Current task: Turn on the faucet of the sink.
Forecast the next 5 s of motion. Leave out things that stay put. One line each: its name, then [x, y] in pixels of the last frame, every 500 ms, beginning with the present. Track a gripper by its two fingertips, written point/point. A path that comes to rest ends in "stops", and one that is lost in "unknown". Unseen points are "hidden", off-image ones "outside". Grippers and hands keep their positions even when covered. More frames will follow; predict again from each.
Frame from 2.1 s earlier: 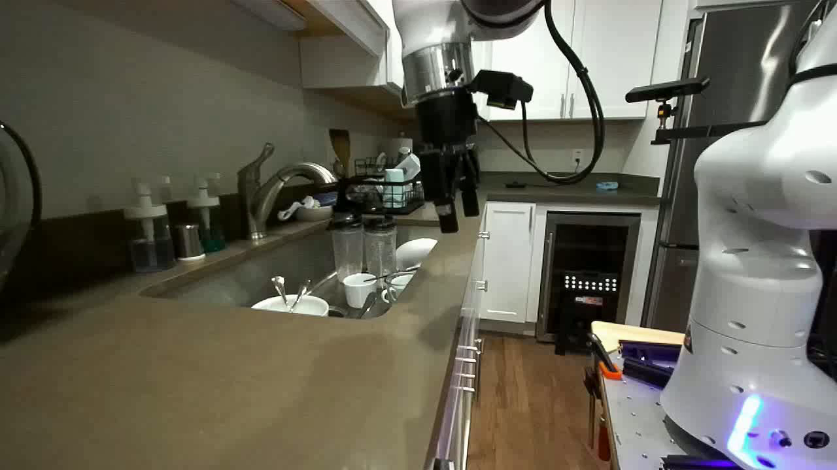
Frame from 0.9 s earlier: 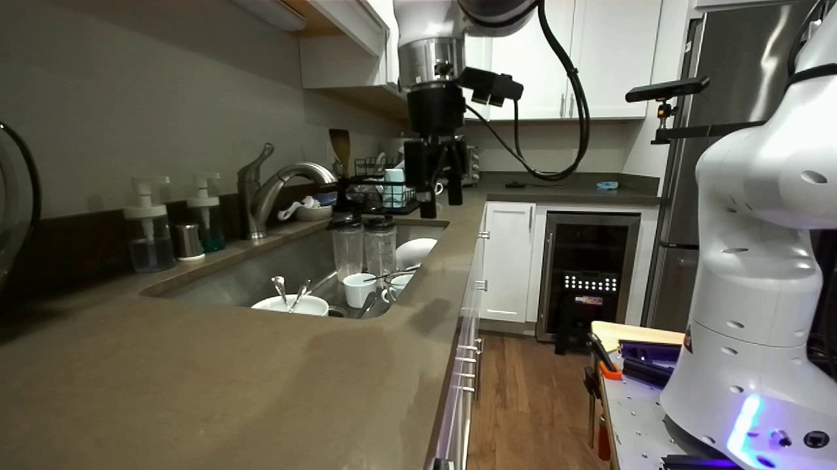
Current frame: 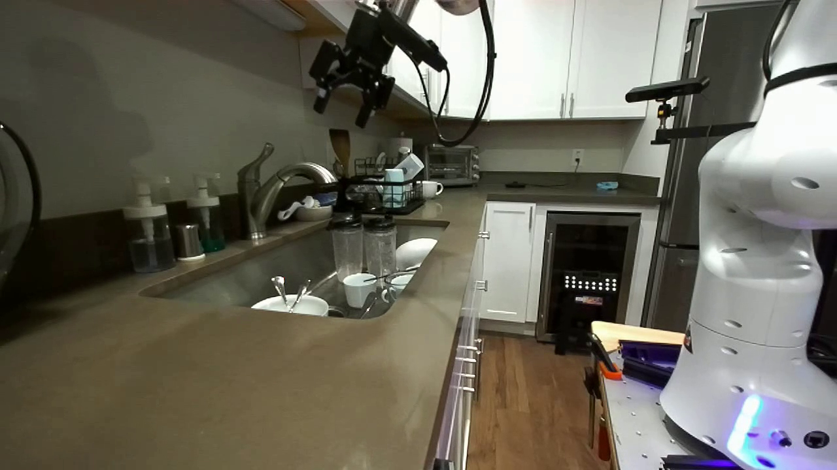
gripper: [359, 126]/[320, 113] [345, 138]/[307, 119] [327, 117]/[288, 94] [321, 126]/[292, 111] [319, 101]/[310, 98] [279, 106]/[278, 106] [272, 130]/[272, 130] [275, 136]/[275, 136] [276, 132]/[276, 132] [279, 141]/[279, 141] [268, 147]/[268, 147]

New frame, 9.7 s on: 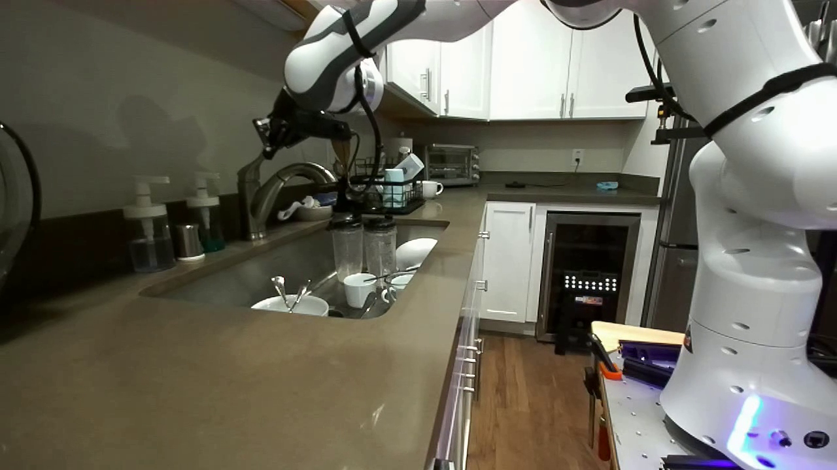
gripper: [267, 157]/[267, 157] [268, 155]/[267, 155] [275, 154]/[275, 154] [269, 135]/[269, 135] [277, 129]/[276, 129] [277, 144]/[277, 144] [278, 152]/[278, 152] stops

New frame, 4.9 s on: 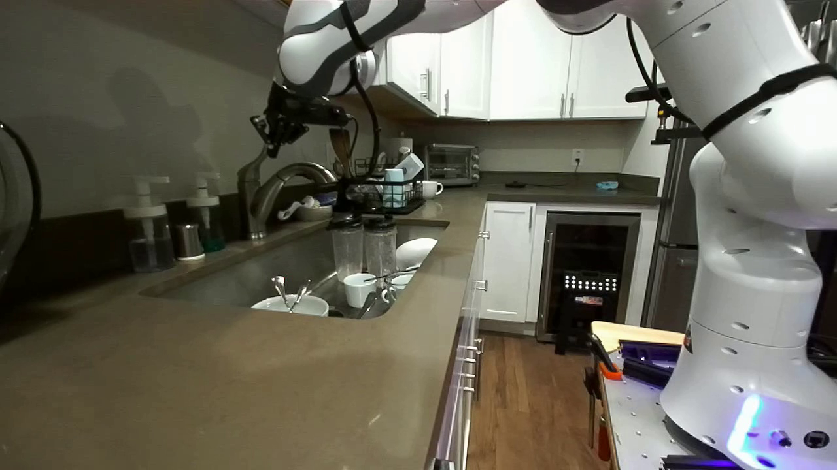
gripper: [272, 156]/[272, 156] [274, 154]/[274, 154] [269, 148]/[269, 148] [258, 127]/[258, 127] [270, 126]/[270, 126] [272, 138]/[271, 138] [271, 143]/[271, 143] [272, 148]/[272, 148] [268, 147]/[268, 147] stops

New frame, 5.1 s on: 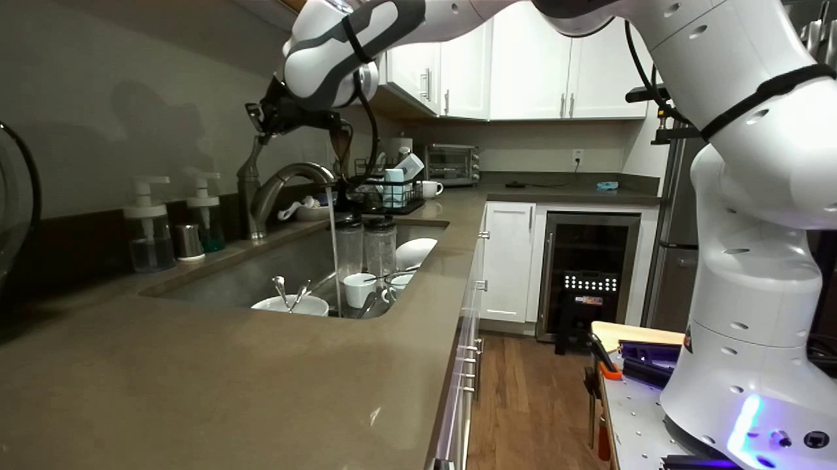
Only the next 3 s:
gripper: [262, 142]/[262, 142] [256, 133]/[255, 133] [264, 124]/[264, 124] [269, 123]/[268, 122] [271, 115]/[270, 114] [297, 127]/[297, 127] [336, 129]/[336, 129]

